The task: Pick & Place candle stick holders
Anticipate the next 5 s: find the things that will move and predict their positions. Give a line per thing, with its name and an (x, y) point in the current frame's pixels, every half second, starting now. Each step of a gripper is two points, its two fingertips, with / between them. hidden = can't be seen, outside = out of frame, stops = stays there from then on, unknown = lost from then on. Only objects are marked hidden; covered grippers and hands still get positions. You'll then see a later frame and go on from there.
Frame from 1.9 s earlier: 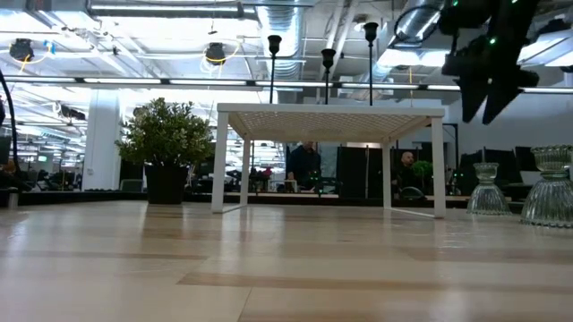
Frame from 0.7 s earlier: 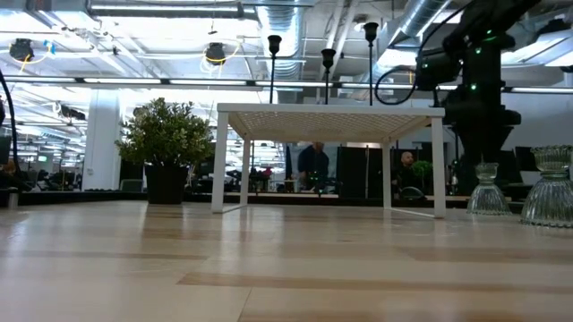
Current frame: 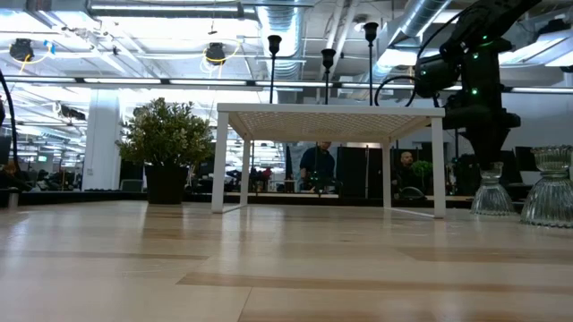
clear ribbed glass candlestick holder: (492, 190) (491, 177) (484, 156) (474, 128) (421, 91) (357, 69) (301, 79) (271, 78) (269, 81) (270, 88) (274, 94)
robot's right gripper: (485, 173)/(487, 172) (496, 164)/(496, 164) (496, 145)/(496, 145) (480, 101)/(480, 101) (437, 57)/(437, 57) (362, 41)/(362, 41) (302, 52)/(302, 52) (282, 50)/(282, 50) (280, 53)/(280, 53) (278, 63)/(278, 63) (276, 75)/(276, 75)

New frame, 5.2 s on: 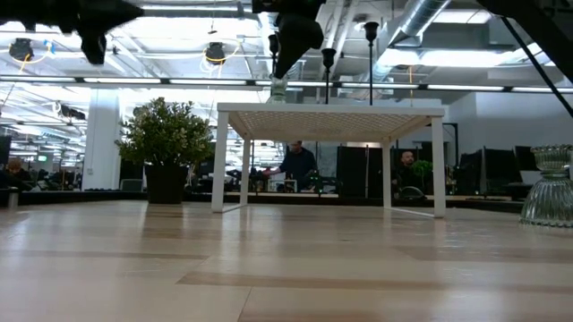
clear ribbed glass candlestick holder: (277, 96) (277, 95) (272, 93) (264, 91) (261, 91) stops
robot's left gripper: (147, 11)/(147, 11) (136, 40)/(136, 39) (137, 54)/(137, 54) (138, 54)/(137, 53) (138, 54)/(137, 53) (138, 54)/(137, 53) (138, 54)/(137, 53) (138, 54)/(137, 53) (138, 54)/(137, 53) (138, 55)/(137, 54) (140, 61)/(139, 60)
robot's right gripper: (278, 77)/(278, 77) (279, 77)/(279, 77) (272, 71)/(272, 71) (264, 70)/(264, 70) (262, 71)/(262, 71) (258, 69)/(258, 69) (258, 69)/(258, 68) (259, 68)/(259, 66) (298, 8)/(299, 13) (422, 23)/(422, 32) outside

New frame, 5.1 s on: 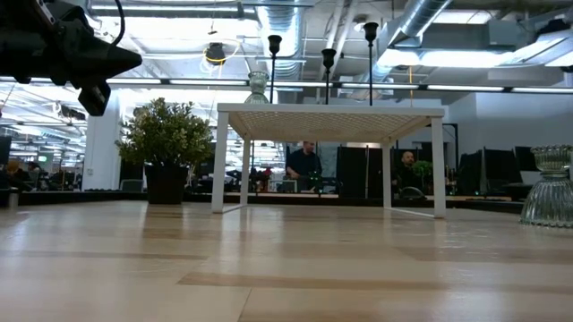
clear ribbed glass candlestick holder: (553, 188) (553, 188) (553, 188) (555, 187) (555, 180) (550, 162) (531, 127) (452, 49) (361, 72) (324, 89) (327, 91)
robot's right gripper: outside outside/(563, 78) (570, 107)/(550, 114) (570, 130)/(550, 136) (571, 161)/(560, 163) (566, 165)/(564, 166) (536, 93)/(536, 94) (462, 5)/(461, 5) (364, 45)/(364, 45) (327, 68)/(327, 68) (330, 70)/(330, 70)

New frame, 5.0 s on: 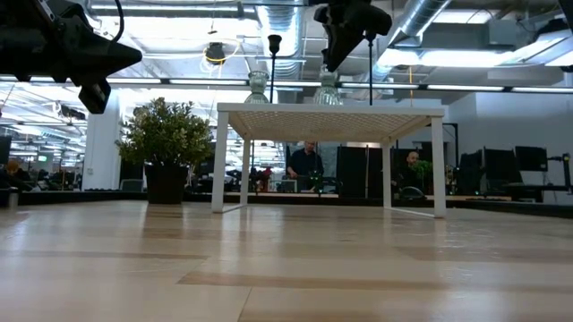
robot's right gripper: (330, 70)/(330, 70) (326, 68)/(326, 68) (329, 78)/(329, 78) (328, 78)/(327, 77) (331, 73)/(325, 70) (403, 6)/(396, 19) outside outside outside outside outside

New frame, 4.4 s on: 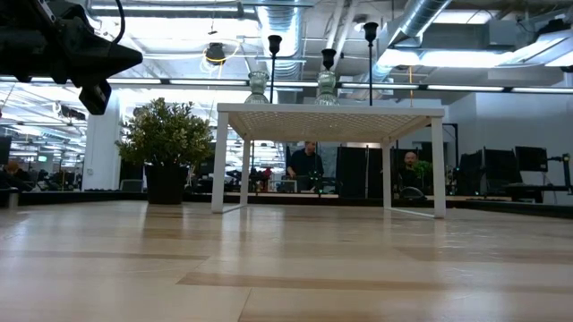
pink ribbed glass candlestick holder: hidden hidden hidden hidden hidden (401, 46) (395, 61) (387, 79) (381, 94) stops
robot's right gripper: outside outside outside outside outside (428, 5)/(428, 5) (391, 60)/(391, 60) (378, 75)/(378, 75) (381, 75)/(379, 75) (384, 71)/(381, 71) (404, 3)/(401, 8)

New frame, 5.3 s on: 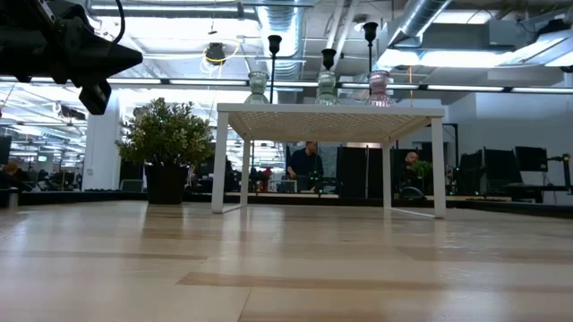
robot's right gripper: outside outside/(461, 10) outside outside (532, 16)/(531, 16) (527, 29)/(521, 34) stops

